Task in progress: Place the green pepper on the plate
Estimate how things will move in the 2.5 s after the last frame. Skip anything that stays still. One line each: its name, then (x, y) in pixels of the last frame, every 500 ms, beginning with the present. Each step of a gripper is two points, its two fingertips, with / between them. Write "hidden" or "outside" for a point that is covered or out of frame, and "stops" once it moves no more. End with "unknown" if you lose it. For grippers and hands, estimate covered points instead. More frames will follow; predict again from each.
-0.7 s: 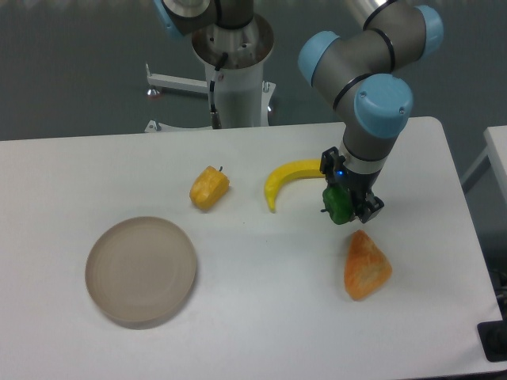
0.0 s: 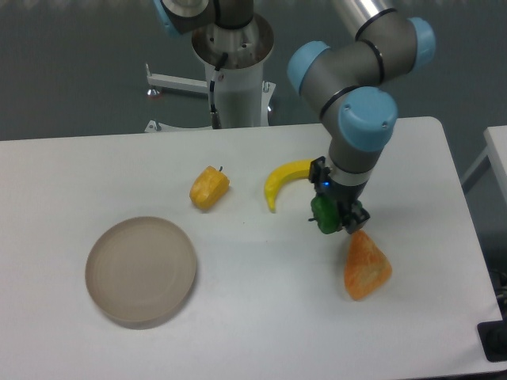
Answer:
green bell pepper: (331, 213) (256, 232) (179, 244) (145, 254) (138, 254) (140, 255)
gripper: (339, 222)/(328, 208) (255, 241)/(245, 227) (172, 256)/(164, 241) (142, 269)/(129, 243) (158, 268)/(138, 233) (282, 242)/(251, 211)

